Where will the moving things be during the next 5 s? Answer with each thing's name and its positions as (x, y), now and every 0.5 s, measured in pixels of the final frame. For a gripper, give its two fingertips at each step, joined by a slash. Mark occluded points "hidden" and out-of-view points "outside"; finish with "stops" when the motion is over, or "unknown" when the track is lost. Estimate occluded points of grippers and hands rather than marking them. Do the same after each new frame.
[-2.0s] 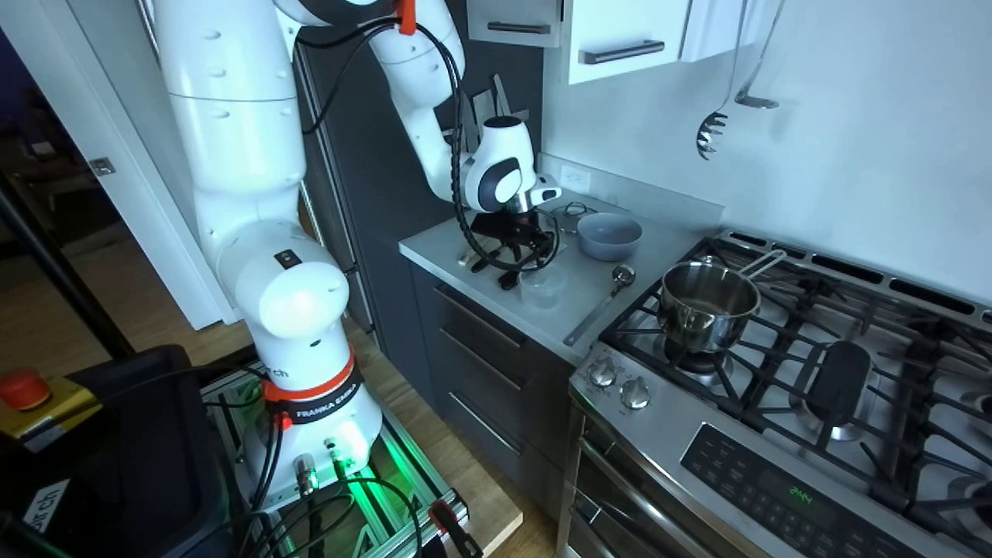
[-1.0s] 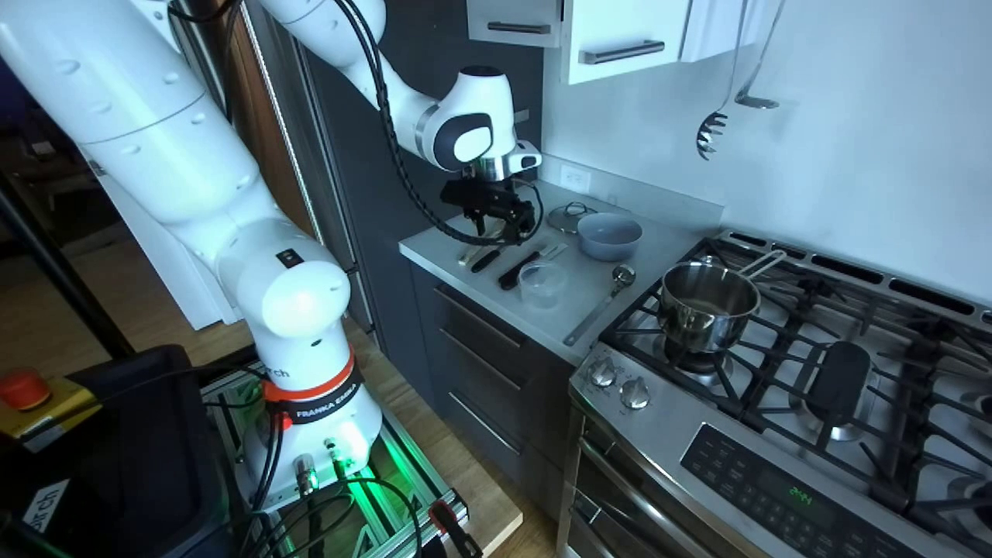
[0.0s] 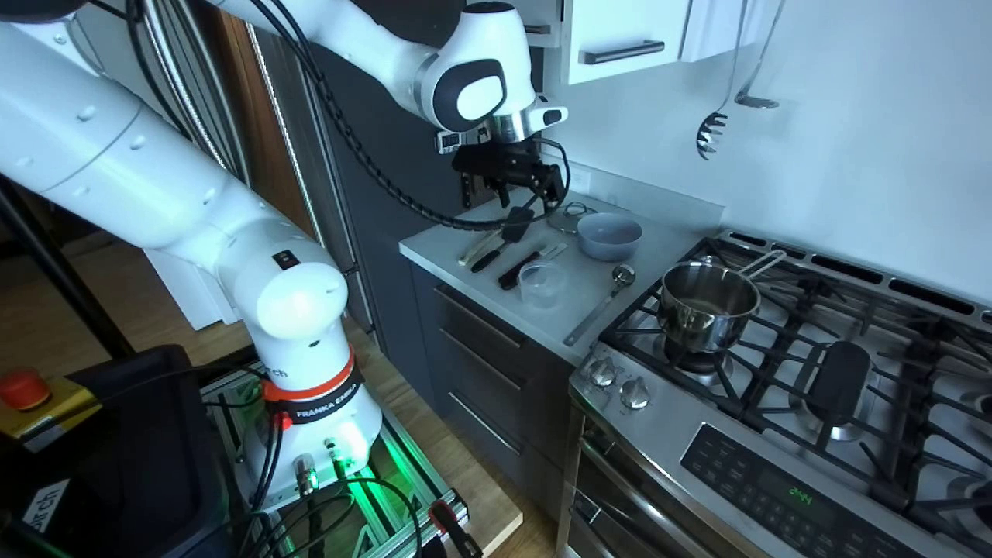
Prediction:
gripper: (549, 214)/(509, 207) (565, 206)/(522, 197) (570, 189)/(527, 181) (580, 153)/(533, 146) (584, 116)/(533, 104) (597, 64)/(545, 52) (604, 37)/(570, 30) (597, 35)/(594, 34) (581, 41)/(578, 40) (540, 49)/(537, 49) (517, 36)/(514, 36)

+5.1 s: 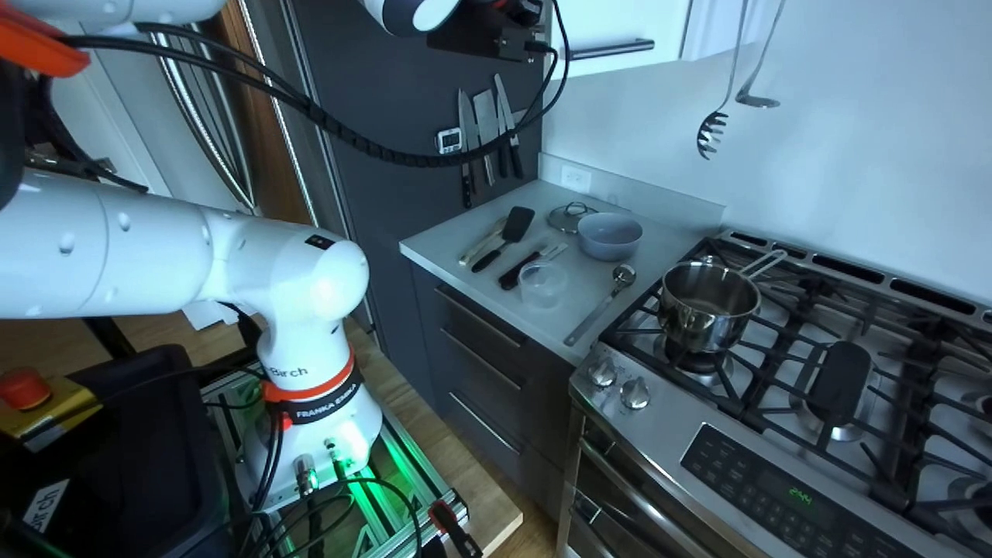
gripper: (513, 38)/(509, 38) (519, 49)/(487, 46) (553, 30)/(503, 35) (566, 27)/(514, 31) (552, 31)/(502, 29) (536, 21)/(489, 19) (531, 13)/(488, 16) (545, 6)/(502, 11) (550, 13)/(508, 19) (517, 9)/(476, 10) outside

